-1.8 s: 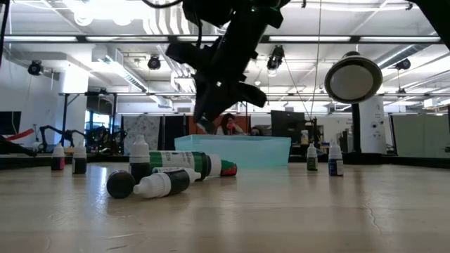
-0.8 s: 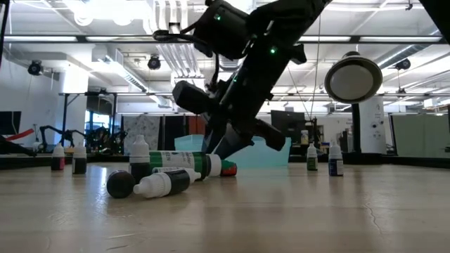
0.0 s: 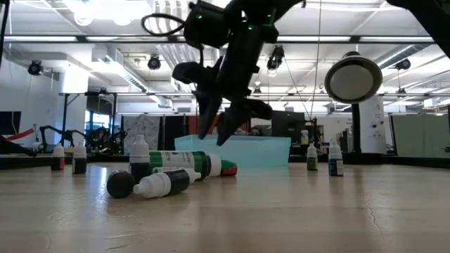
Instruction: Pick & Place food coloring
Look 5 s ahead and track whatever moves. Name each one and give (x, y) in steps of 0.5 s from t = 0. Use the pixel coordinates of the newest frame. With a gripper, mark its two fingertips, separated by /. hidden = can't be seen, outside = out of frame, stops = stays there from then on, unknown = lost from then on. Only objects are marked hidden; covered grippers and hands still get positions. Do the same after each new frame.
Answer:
robot's right gripper: (203, 141)/(218, 146) (206, 128)/(211, 132) (200, 137)/(191, 131) (212, 152)/(200, 147) (211, 166)/(198, 161) (199, 165)/(192, 161) (207, 176)/(201, 172) (194, 151)/(196, 149) (218, 147)/(222, 149) (220, 154)/(225, 154) (219, 169)/(223, 168)

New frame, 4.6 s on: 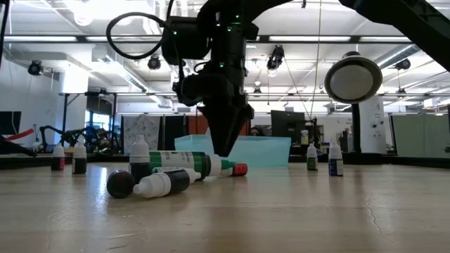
small dark food coloring bottle: hidden hidden (241, 168) (241, 167) (200, 148) (117, 118) (107, 134) (113, 144) (120, 151) (127, 157) (131, 167)
robot's right gripper: (219, 157)/(224, 158) (222, 169)/(225, 169) (228, 175)/(232, 174) (233, 174)/(235, 174) (180, 145)/(183, 145) (109, 115)/(111, 116) (99, 124)/(102, 126) (107, 136)/(110, 136) (115, 146)/(120, 147) (116, 152)/(122, 153) (116, 150)/(124, 151)

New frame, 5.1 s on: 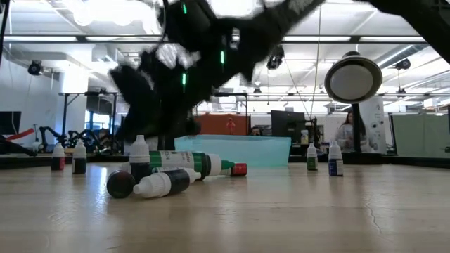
robot's right gripper: (118, 137)/(125, 138) (127, 107)/(132, 109) (126, 126)/(134, 131) (125, 145)/(136, 148) (129, 151)/(141, 154) (136, 171)/(146, 171) (149, 158)/(155, 157) (145, 168)/(151, 166) (151, 161)/(157, 160) (166, 143)/(166, 140) (159, 143)/(156, 141)

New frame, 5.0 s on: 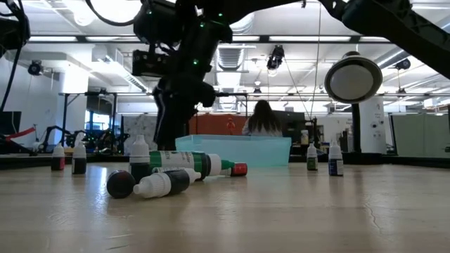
small dark food coloring bottle: hidden hidden hidden hidden hidden hidden (107, 133) (122, 140) (145, 144) hidden hidden
robot's right gripper: (159, 143)/(156, 141) (157, 158)/(153, 155) (159, 172)/(155, 168) (170, 170)/(164, 166) (168, 168)/(166, 166) (149, 155)/(150, 155) (95, 125)/(98, 126) (121, 122)/(125, 123) (137, 136)/(141, 137) (130, 145)/(134, 146) (133, 146)/(137, 147)

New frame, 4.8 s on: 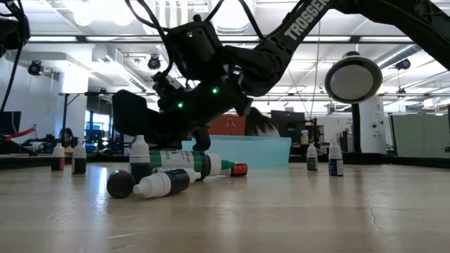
robot's right gripper: (133, 146)/(137, 147) (133, 146)/(137, 147) (131, 146)/(139, 148) (128, 146)/(137, 148) (127, 143)/(139, 144) (174, 122)/(182, 124) (223, 113)/(224, 114) (206, 92)/(213, 99) (213, 97)/(219, 103) (220, 141)/(219, 141) (223, 169)/(222, 167)

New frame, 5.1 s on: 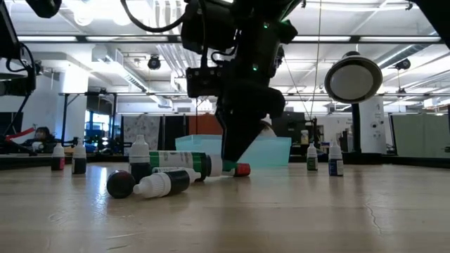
small red food coloring bottle: (234, 170) (234, 170) (238, 170) (238, 170) (237, 170) (235, 169) (237, 169) (219, 155) (174, 131) (169, 142) hidden
robot's right gripper: (225, 169)/(224, 167) (224, 169)/(223, 167) (224, 176)/(222, 174) (223, 175)/(222, 173) (223, 175)/(224, 174) (222, 174)/(224, 173) (227, 179)/(228, 177) (222, 177)/(223, 176) (151, 121)/(155, 123) (161, 141)/(165, 143) (165, 154)/(172, 157)

